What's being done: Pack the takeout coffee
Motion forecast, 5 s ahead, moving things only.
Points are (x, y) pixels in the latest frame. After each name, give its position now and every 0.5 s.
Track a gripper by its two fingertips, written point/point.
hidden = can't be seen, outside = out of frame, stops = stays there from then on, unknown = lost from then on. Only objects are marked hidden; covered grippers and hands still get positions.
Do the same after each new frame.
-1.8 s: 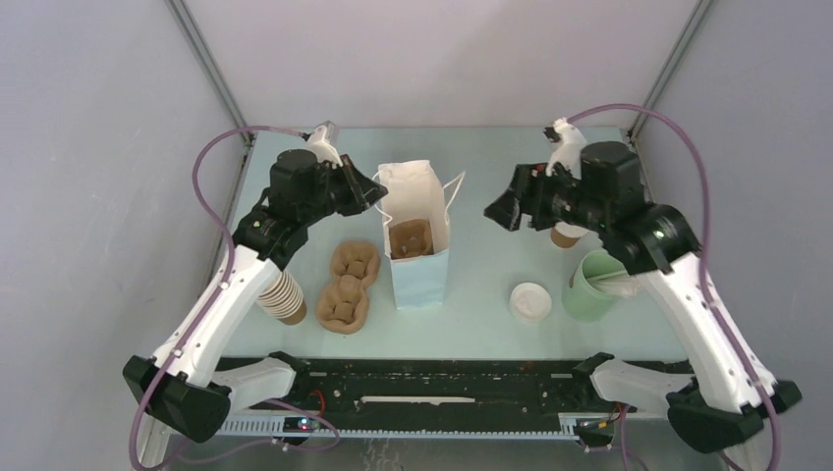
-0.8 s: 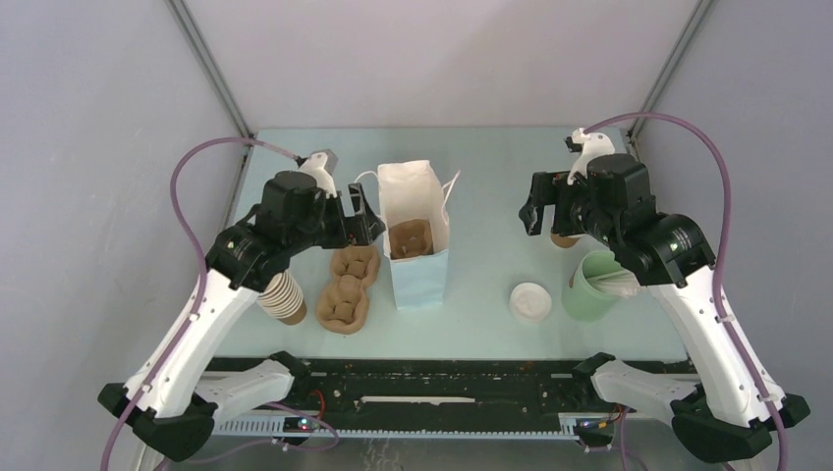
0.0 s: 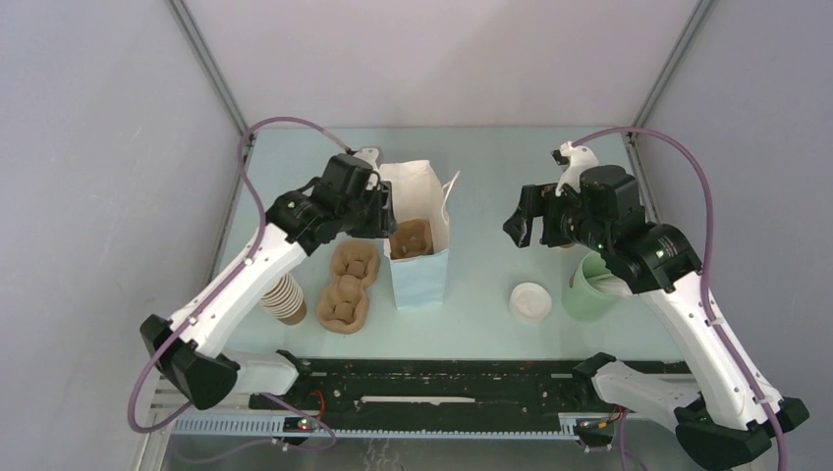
brown coffee cup with white lid: (569, 226) (569, 226) (569, 226) (569, 226) (569, 226) (569, 226) (569, 226) (569, 226) (568, 226) (561, 220) (539, 210)
robot's left gripper: (377, 226)/(395, 227) (387, 197)/(396, 199) (378, 206)/(391, 208) (368, 203)/(387, 207) (371, 203)/(390, 207) (371, 202)/(390, 206) (371, 202)/(391, 206) (371, 202)/(391, 206) (371, 202)/(391, 206) (359, 199)/(394, 206) (343, 196)/(368, 198)
robot's right gripper: (506, 225)/(542, 219) (517, 214)/(556, 210) (536, 199)/(576, 199) (549, 199)/(586, 203) (561, 205)/(596, 212) (559, 210)/(594, 216) (559, 215)/(594, 221) (559, 215)/(593, 221) (558, 216)/(591, 221) (550, 210)/(581, 213) (521, 203)/(555, 200)

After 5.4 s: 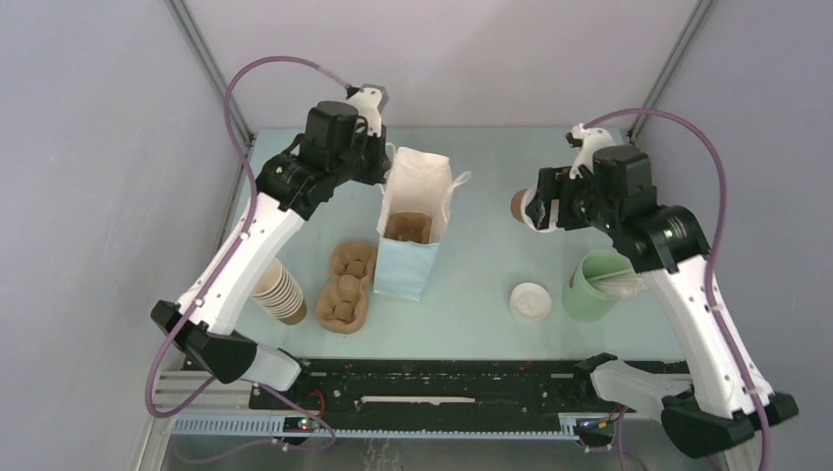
light blue paper bag: (413, 224) (445, 238) (474, 219) (469, 236) (463, 254) (458, 271) (456, 268) (454, 266) stops
brown coffee cup with white lid: (532, 208) (568, 197) (570, 198) (546, 230) (521, 263) (497, 295) (484, 283) (472, 271) (469, 268) (464, 265) (458, 260)
brown pulp cup carrier: (406, 247) (428, 246) (481, 232) hidden hidden hidden hidden hidden hidden hidden (443, 247)
robot's left gripper: (389, 164)/(389, 164) (459, 191)/(459, 191) (472, 155)/(472, 155) (473, 217)/(473, 217) (468, 240)/(468, 240) (473, 256)/(473, 256) (468, 246)/(468, 246) (468, 245)/(468, 245) (467, 244)/(467, 244) (464, 243)/(464, 243) (473, 237)/(473, 237)
robot's right gripper: (529, 209)/(564, 203) (563, 210)/(601, 200) (565, 213)/(604, 201) (537, 251)/(566, 232) (514, 289)/(533, 259) (506, 316)/(516, 277) (493, 309)/(496, 270) (476, 295)/(472, 259) (479, 292)/(469, 258) (478, 288)/(464, 257) (477, 283)/(461, 254)

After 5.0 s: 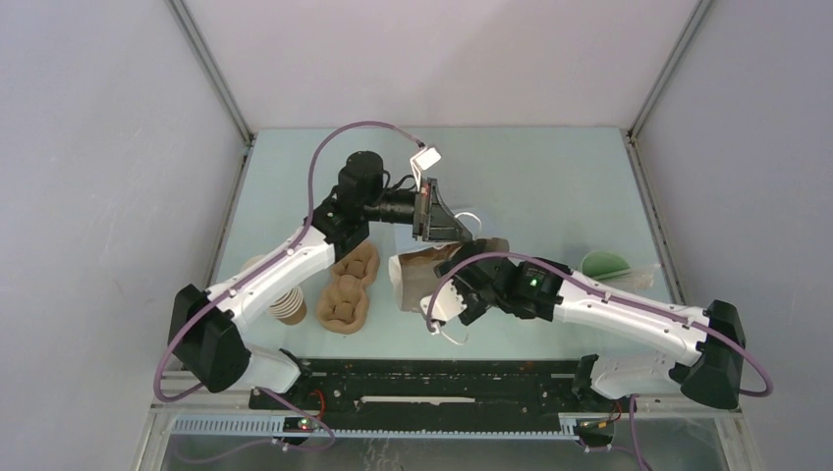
robot's left gripper: (472, 237)/(472, 237) (476, 241)/(476, 241) (476, 244)/(476, 244) (478, 247)/(478, 247) (478, 257)/(478, 257) (478, 271)/(478, 271) (476, 278)/(476, 278) (458, 252)/(462, 255) (394, 231)/(420, 239) (397, 281)/(414, 278) (412, 287)/(413, 287)
robot's right gripper: (476, 283)/(461, 254) (482, 283)/(467, 253) (480, 275)/(465, 248) (472, 261)/(458, 235) (469, 265)/(455, 238) (480, 276)/(468, 247) (475, 276)/(461, 248) (463, 273)/(451, 244) stops

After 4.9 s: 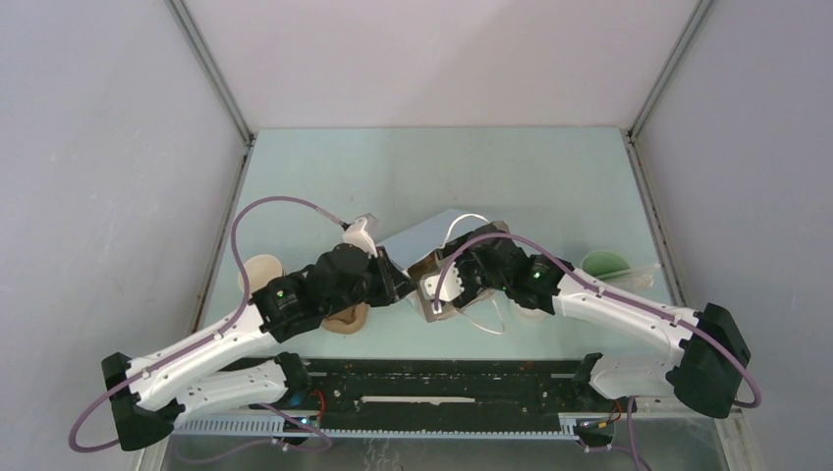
robot's right gripper: (461, 269)/(452, 240) (467, 269)/(456, 240) (467, 266)/(453, 239) (461, 258)/(448, 231) (462, 253)/(450, 226) (455, 254)/(443, 228) (453, 256)/(442, 229) (449, 255)/(438, 228) (459, 266)/(448, 232) (463, 266)/(456, 230) (466, 268)/(465, 230)

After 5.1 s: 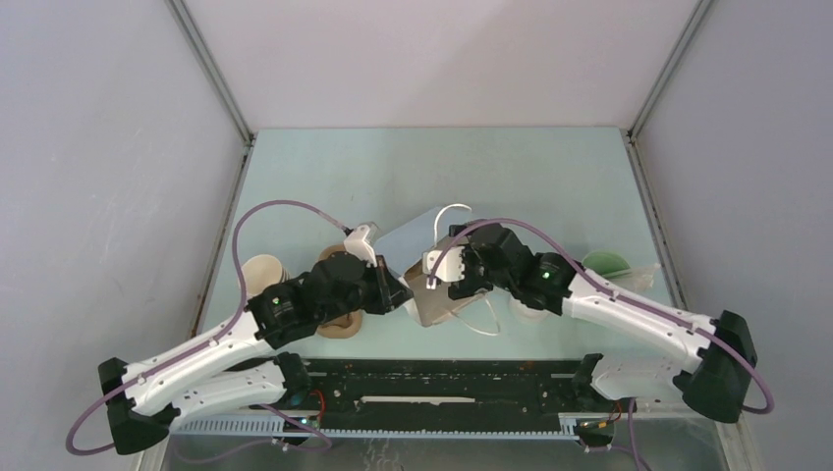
light blue paper bag: (435, 260) (432, 252) (429, 244) (432, 233) stops
robot's left gripper: (411, 292)/(411, 292) (408, 279)/(408, 279) (413, 253)/(413, 253) (408, 250)/(409, 249) (383, 262)/(397, 243) (346, 250)/(370, 253) (345, 256)/(370, 269) stops
robot's right gripper: (466, 268)/(467, 230) (475, 277)/(486, 236) (502, 223)/(544, 191) (506, 222)/(549, 196) (505, 221)/(549, 198) (564, 244)/(613, 247) (607, 267)/(633, 278) (621, 266)/(643, 278) (626, 271)/(637, 277) (625, 272)/(635, 277) (630, 277)/(632, 278)

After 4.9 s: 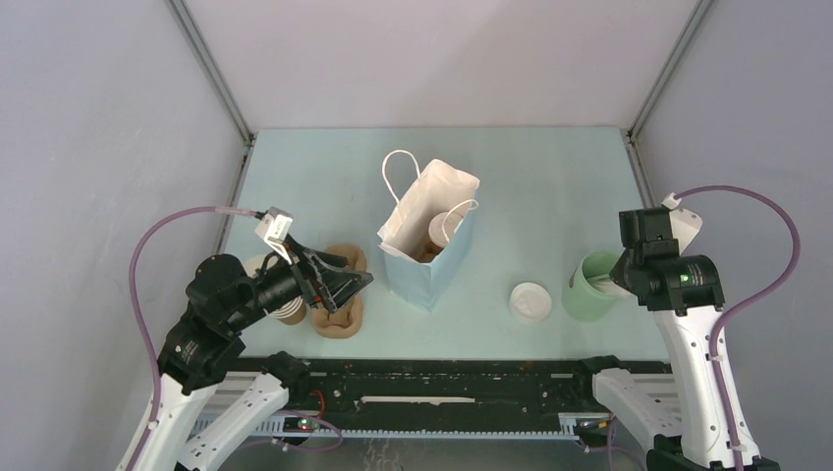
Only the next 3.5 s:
white wrapped straw: (620, 276) (624, 272) (635, 233) (514, 166) (463, 199) (426, 239) hidden hidden
robot's left gripper: (349, 258)/(373, 272) (350, 258)/(374, 271) (349, 257)/(373, 269) (336, 258)/(363, 268) (331, 260)/(359, 269) (330, 259)/(359, 267) (309, 250)/(342, 257) (163, 223)/(214, 226)
robot's right gripper: (628, 276)/(633, 279) (638, 273)/(638, 273) (663, 235)/(663, 235) (576, 141)/(576, 141) (470, 188)/(470, 188) (421, 204)/(423, 202) (462, 196)/(503, 172) (644, 186)/(683, 168)

